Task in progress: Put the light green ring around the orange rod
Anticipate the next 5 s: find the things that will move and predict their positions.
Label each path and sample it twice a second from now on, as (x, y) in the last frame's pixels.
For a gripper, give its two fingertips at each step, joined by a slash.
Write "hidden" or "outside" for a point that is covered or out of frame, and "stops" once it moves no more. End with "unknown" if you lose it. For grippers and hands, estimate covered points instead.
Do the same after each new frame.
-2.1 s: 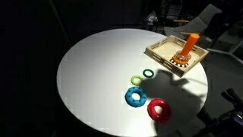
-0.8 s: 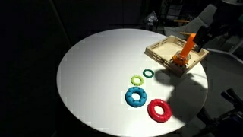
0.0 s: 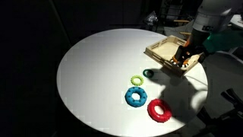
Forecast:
gripper: (199, 62)/(180, 66) (181, 65)/(164, 69) (168, 67)/(153, 71) (161, 66)/(146, 70) (157, 67)/(143, 70) (153, 69)/(139, 72) (153, 68)/(139, 72) (154, 69)/(140, 72) (154, 71)/(139, 73) (155, 71)/(140, 73) (158, 72)/(143, 74)

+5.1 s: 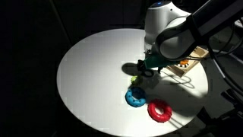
dark green ring: (148, 73) (150, 73) (151, 73) (151, 63) (148, 65) (144, 68) (141, 70) (141, 70) (141, 70) (141, 70) hidden
gripper: (158, 72)/(144, 74) (158, 72)/(144, 74) (157, 73)/(146, 74) (157, 64)/(146, 65) (167, 44)/(154, 46) (172, 37)/(158, 39) (169, 50)/(151, 51) (167, 64)/(149, 64) (167, 66)/(149, 67) (162, 72)/(144, 73) (154, 76)/(137, 78)

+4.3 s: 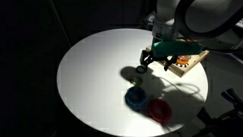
light green ring: (137, 80) (137, 80) (137, 80) (137, 80) (137, 80) (137, 80) (137, 80) (136, 79) (139, 71) (151, 54) (171, 41)
gripper: (165, 69)/(147, 70) (157, 75)/(140, 76) (152, 76)/(136, 79) (148, 75)/(132, 78) (145, 77)/(130, 79) (145, 77)/(130, 80) (145, 79)/(130, 80) (144, 79)/(131, 81) (143, 73)/(131, 74) (157, 54)/(144, 55) (179, 40)/(164, 42)

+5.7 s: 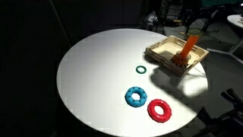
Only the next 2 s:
light green ring: (195, 32) (200, 33) (197, 37) (191, 46) (185, 55)
gripper: (203, 32)/(186, 33) (208, 32)/(192, 33) (204, 36)/(189, 36) (203, 42)/(188, 42) (202, 46)/(183, 46)

